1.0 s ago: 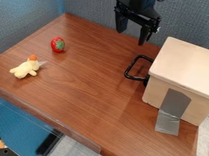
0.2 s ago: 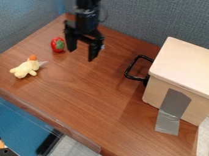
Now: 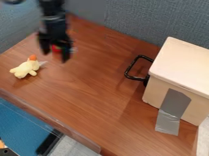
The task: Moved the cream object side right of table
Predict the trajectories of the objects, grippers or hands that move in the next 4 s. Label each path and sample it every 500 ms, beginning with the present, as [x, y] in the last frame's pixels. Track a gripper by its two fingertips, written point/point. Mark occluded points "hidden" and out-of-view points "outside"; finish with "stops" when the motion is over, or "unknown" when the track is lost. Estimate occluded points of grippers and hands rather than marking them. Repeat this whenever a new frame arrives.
cream plush duck: [26, 68] [27, 68] [30, 69] [43, 67] [73, 70] [92, 85] [93, 96] stops
black robot gripper: [46, 54]/[64, 63] [17, 58]/[33, 66] [27, 67]/[39, 74] [40, 65]/[47, 69] [70, 67]/[76, 71] [89, 82]/[95, 86] [88, 91]/[99, 97] [81, 82]/[102, 95] [76, 73]/[101, 87]

